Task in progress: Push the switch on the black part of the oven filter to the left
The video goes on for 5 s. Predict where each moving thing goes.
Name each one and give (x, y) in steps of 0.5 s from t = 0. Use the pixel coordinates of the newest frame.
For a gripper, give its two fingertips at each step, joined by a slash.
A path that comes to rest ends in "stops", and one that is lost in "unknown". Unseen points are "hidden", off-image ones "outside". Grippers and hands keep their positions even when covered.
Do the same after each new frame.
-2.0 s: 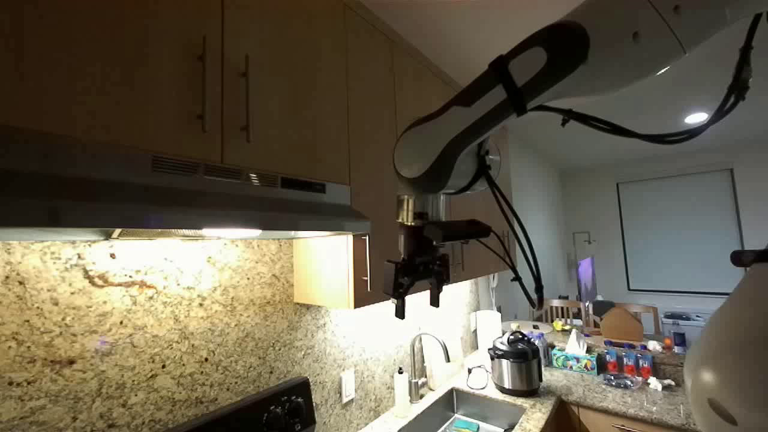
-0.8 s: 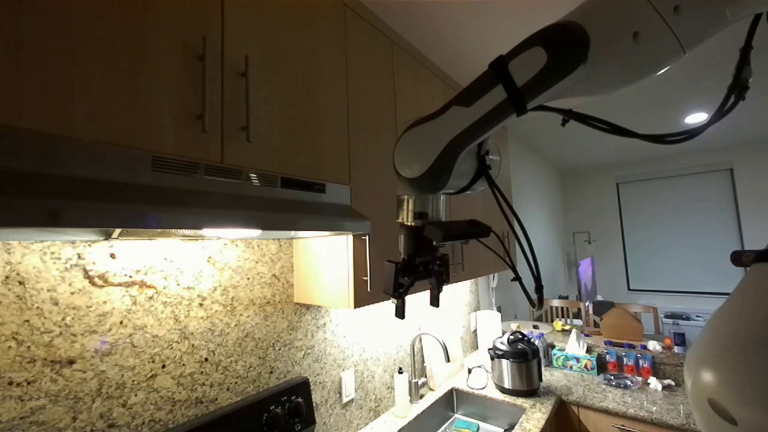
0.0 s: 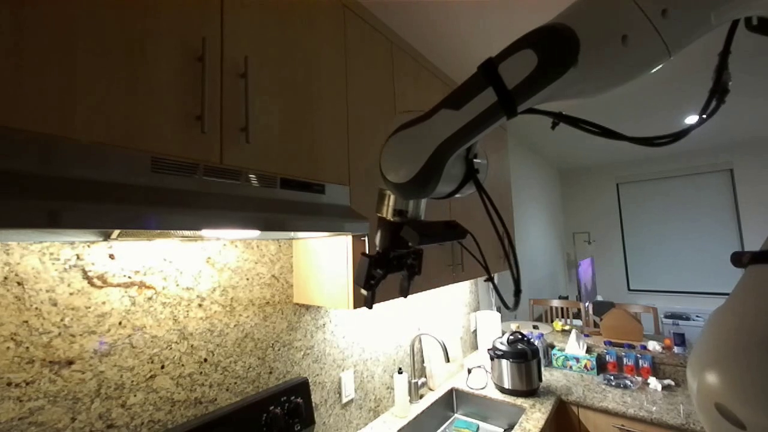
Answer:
gripper: (404, 297)/(371, 307) (294, 284)/(252, 300) (264, 287)/(218, 304) (270, 284)/(224, 301) (295, 251)/(249, 265) (309, 191)/(265, 201) (300, 157)/(258, 158) (303, 165)/(265, 161) (299, 176)/(261, 172) stops

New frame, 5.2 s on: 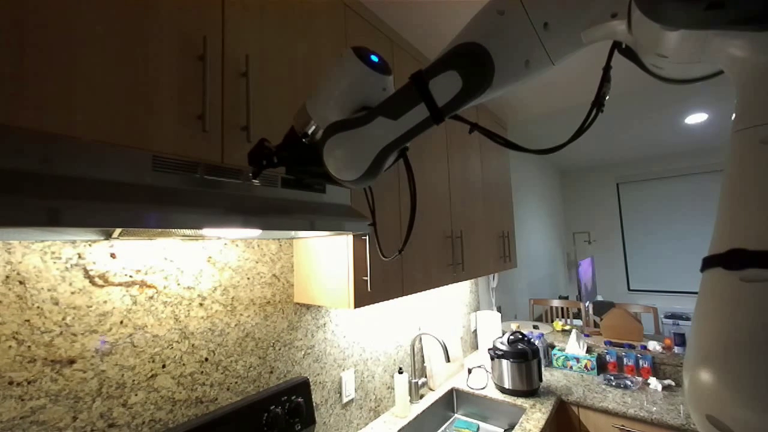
gripper: (293, 183)/(255, 176) (288, 199)/(251, 187) (321, 174)/(288, 164) (307, 177)/(274, 167) (302, 178)/(268, 168) (291, 186)/(257, 175) (295, 177)/(263, 166) (291, 179)/(258, 168) (295, 183)/(263, 172) stops

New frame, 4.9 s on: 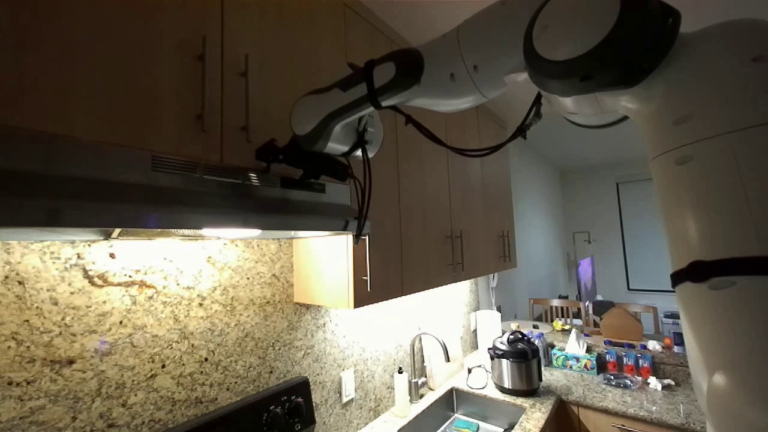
gripper: (296, 184)/(264, 174) (296, 184)/(264, 175) (295, 184)/(263, 175) (295, 184)/(264, 176) (295, 184)/(263, 177) (246, 182)/(207, 171) (255, 187)/(217, 177) (288, 173)/(252, 165) (313, 168)/(277, 165) (333, 197)/(293, 201) (347, 253)/(300, 259)

